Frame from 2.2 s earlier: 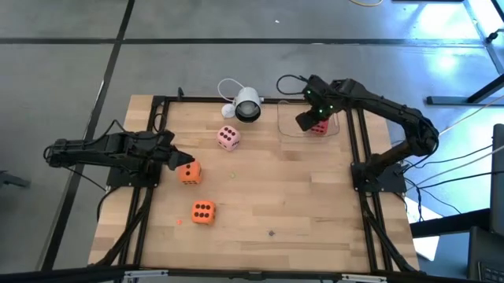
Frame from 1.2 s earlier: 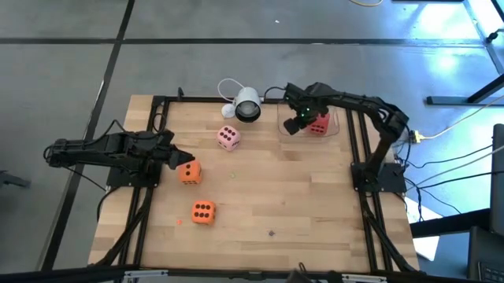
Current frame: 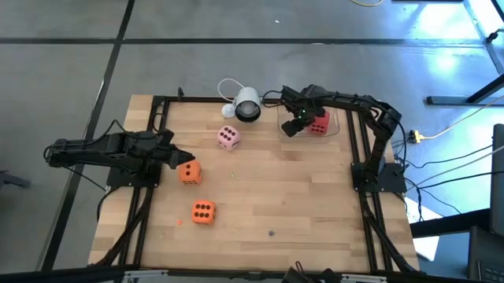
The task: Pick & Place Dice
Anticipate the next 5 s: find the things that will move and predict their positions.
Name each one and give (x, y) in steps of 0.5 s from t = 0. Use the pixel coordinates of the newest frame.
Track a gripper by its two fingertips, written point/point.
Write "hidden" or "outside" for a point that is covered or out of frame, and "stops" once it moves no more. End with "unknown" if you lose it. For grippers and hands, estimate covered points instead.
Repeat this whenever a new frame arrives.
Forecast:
robot's left gripper: (193, 156)/(196, 158) (193, 156)/(196, 158) (193, 155)/(196, 158) (200, 156)/(202, 160) (205, 153)/(208, 159) (197, 139)/(200, 147) (194, 140)/(196, 148) (199, 132)/(202, 140) stops
robot's right gripper: (299, 130)/(303, 127) (297, 132)/(304, 127) (298, 126)/(304, 120) (293, 145)/(298, 138) (296, 179)/(300, 171) (298, 183)/(303, 175) stops

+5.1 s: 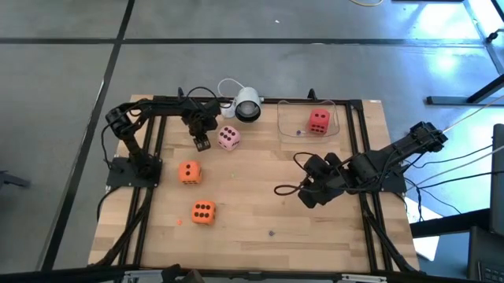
tiny white die: hidden hidden hidden hidden (223, 132) (240, 149) (256, 157) (259, 159) (262, 161) stops
robot's left gripper: (199, 135)/(201, 140) (201, 137)/(201, 137) (193, 140)/(193, 140) (207, 129)/(208, 129) (220, 128)/(220, 129) (242, 149)/(242, 150) (254, 155)/(254, 155) (253, 157)/(253, 157) (261, 160)/(261, 160) stops
robot's right gripper: (301, 183)/(307, 176) (302, 184)/(307, 176) (301, 183)/(307, 176) (299, 174)/(305, 167) (282, 158)/(288, 148) (267, 148)/(274, 135) (265, 159)/(273, 141) (260, 168)/(265, 151) (258, 169)/(263, 152) (255, 171)/(260, 154) (255, 168)/(259, 156)

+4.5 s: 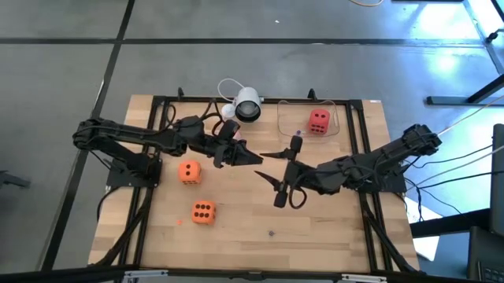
tiny white die: (263, 161) (263, 162) (264, 162) (264, 161) (264, 159) (265, 158) (272, 150) (285, 136) hidden hidden (298, 132)
robot's left gripper: (261, 160)/(261, 160) (262, 161)/(261, 161) (262, 162)/(262, 162) (262, 162)/(262, 162) (263, 160)/(262, 161) (263, 157)/(260, 160) (263, 157)/(258, 160) (250, 151)/(247, 153) (214, 131)/(218, 135) (208, 140)/(212, 146) (199, 143)/(203, 150)
robot's right gripper: (255, 171)/(260, 154) (255, 168)/(259, 156) (256, 167)/(259, 155) (258, 161)/(260, 157) (259, 160)/(260, 156) (259, 160)/(260, 156) (265, 152)/(267, 149) (287, 137)/(288, 134) (293, 130)/(295, 128) (297, 123)/(299, 122) (301, 127)/(303, 127)

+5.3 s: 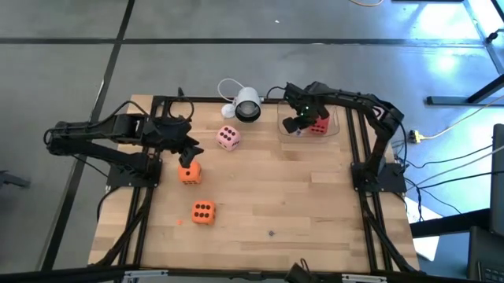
robot's left gripper: (199, 143)/(203, 150) (198, 143)/(203, 150) (199, 143)/(203, 149) (199, 143)/(203, 149) (199, 143)/(203, 149) (198, 143)/(203, 149) (198, 141)/(203, 148) (198, 140)/(203, 147) (199, 151)/(202, 158) (205, 164)/(208, 172) (211, 167)/(213, 174)
robot's right gripper: (301, 130)/(304, 129) (301, 131)/(303, 130) (301, 131)/(303, 130) (299, 131)/(306, 127) (297, 130)/(307, 126) (298, 131)/(302, 128) (294, 129)/(295, 128) (287, 143)/(287, 143) (285, 168)/(285, 168) (287, 177)/(287, 176) (288, 179)/(288, 179)

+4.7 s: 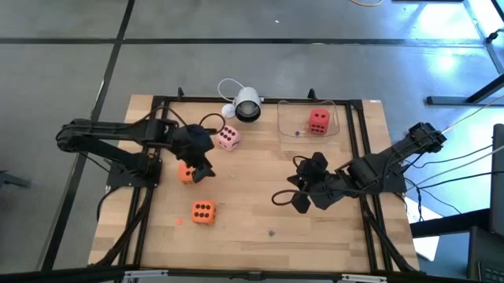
large orange die: (203, 212) (203, 212) (203, 212) (203, 212) (203, 212) (203, 212) (203, 212) (209, 211) (223, 208) (238, 206) (252, 207)
robot's left gripper: (212, 166)/(214, 174) (209, 175)/(210, 184) (197, 208)/(196, 218) (201, 213)/(200, 226) (186, 207)/(188, 216) (177, 207)/(177, 207) (178, 206)/(178, 206) (189, 216)/(189, 216) (206, 213)/(206, 213) (224, 209)/(224, 209) (243, 210)/(243, 210)
robot's right gripper: (288, 179)/(288, 179) (288, 179)/(288, 178) (288, 179)/(288, 178) (288, 178)/(288, 177) (290, 180)/(290, 180) (290, 181)/(290, 181) (292, 186)/(292, 186) (292, 185)/(292, 185) (283, 197)/(283, 197) (266, 211)/(269, 201) (268, 213)/(270, 206)

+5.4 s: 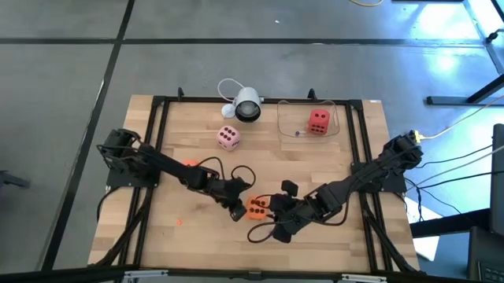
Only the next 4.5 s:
large orange die: (257, 208) (257, 207) (257, 207) (257, 207) (255, 203) (254, 191) (254, 187) (254, 187) (260, 181) (272, 170)
robot's left gripper: (244, 212)/(244, 213) (235, 201)/(236, 203) (220, 192)/(221, 194) (218, 192)/(219, 194) (218, 192)/(219, 194) (217, 193)/(218, 196) (217, 194)/(217, 197) (215, 199)/(215, 201) stops
robot's right gripper: (267, 215)/(269, 208) (265, 220)/(267, 207) (264, 221)/(263, 207) (262, 227)/(259, 212) (258, 215)/(254, 203) (256, 205)/(255, 193) (254, 197)/(255, 192) (254, 195)/(254, 194) (258, 191)/(258, 190) (271, 176)/(271, 176)

